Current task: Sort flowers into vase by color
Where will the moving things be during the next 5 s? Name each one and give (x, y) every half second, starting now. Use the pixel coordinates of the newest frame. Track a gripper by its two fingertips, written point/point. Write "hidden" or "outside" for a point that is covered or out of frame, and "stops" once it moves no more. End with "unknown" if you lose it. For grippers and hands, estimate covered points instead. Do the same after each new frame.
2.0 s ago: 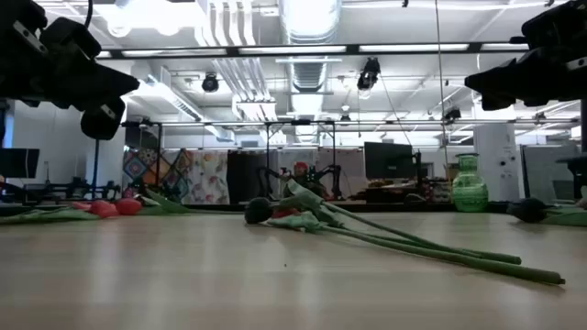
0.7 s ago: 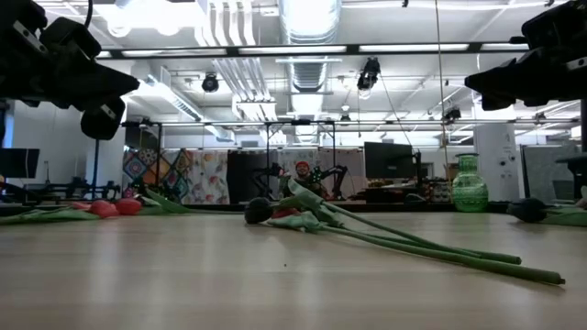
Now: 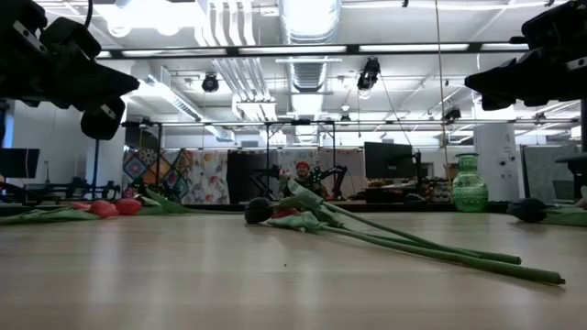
black tulip with green stem: (376, 238) (376, 238) (376, 238) (376, 238) (376, 238) (377, 238) (380, 238) (379, 236) (350, 170) (251, 92) (208, 171)
red tulip with green stem: (358, 220) (358, 220) (358, 220) (358, 220) (358, 220) (360, 220) (366, 219) (365, 217) (334, 183) (261, 134) (234, 184)
robot's left gripper: (133, 85)/(133, 85) (133, 85)/(133, 85) (139, 22)/(139, 22) (169, 108)/(169, 108) (219, 126)/(229, 105) (307, 139)/(330, 111) (289, 199)/(319, 175) (308, 215)/(330, 195) (333, 143)/(334, 142) outside (315, 125)/(315, 125)

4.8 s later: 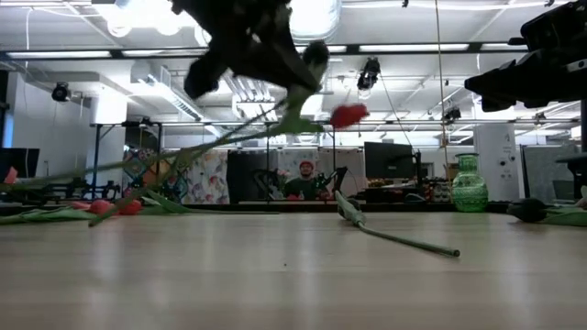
black tulip with green stem: (197, 145) (220, 200) (243, 225) (252, 236) (258, 238) (263, 241) (265, 244) (307, 238) (271, 237) (320, 82) (191, 16)
red tulip with green stem: (234, 147) (234, 226) (234, 231) (234, 233) stops
robot's left gripper: (309, 89)/(309, 89) (333, 174)/(336, 172) (302, 182)/(318, 182) (273, 221)/(279, 229) (336, 220)/(352, 223) (363, 227)/(381, 233) (374, 231)/(390, 234) (399, 228)/(422, 231) (397, 232)/(422, 233) (427, 108)/(427, 108) outside

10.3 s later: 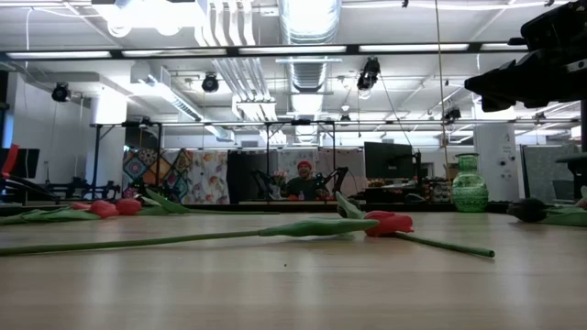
red tulip with green stem: (238, 234) (238, 234) (238, 234) (238, 234) (238, 234) (238, 234) (238, 234) (238, 234) (238, 234) (238, 234) (165, 226)
black tulip with green stem: (389, 230) (389, 230) (389, 230) (389, 230) (389, 230) (389, 230) (389, 230) (389, 230) (389, 230) (389, 230) (331, 182)
robot's left gripper: outside outside outside outside outside (113, 25)/(112, 24) (219, 104)/(219, 104) (278, 156)/(292, 142) (333, 210)/(355, 195) (350, 220)/(372, 213) (358, 192)/(359, 192)

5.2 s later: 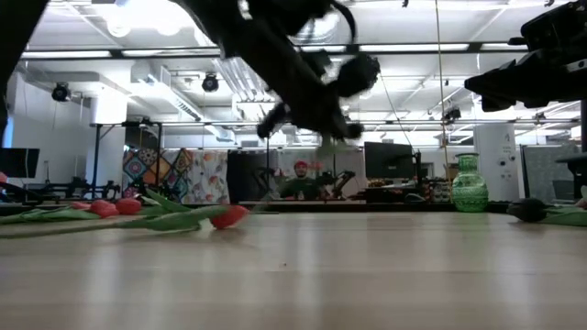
black tulip with green stem: (307, 163) (207, 83) (123, 16) hidden hidden hidden hidden hidden hidden hidden hidden
robot's left gripper: (344, 129)/(344, 129) outside outside outside outside outside outside stops

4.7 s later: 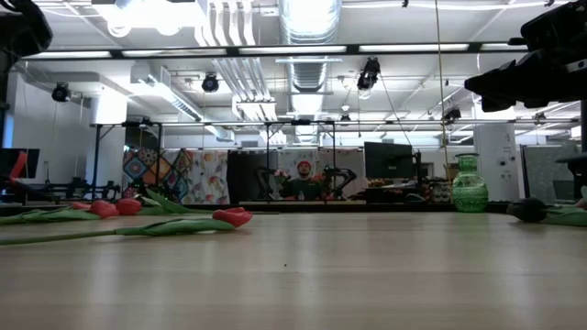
robot's left gripper: outside outside outside outside outside outside outside outside outside (115, 47)/(110, 37) (142, 83)/(148, 79)

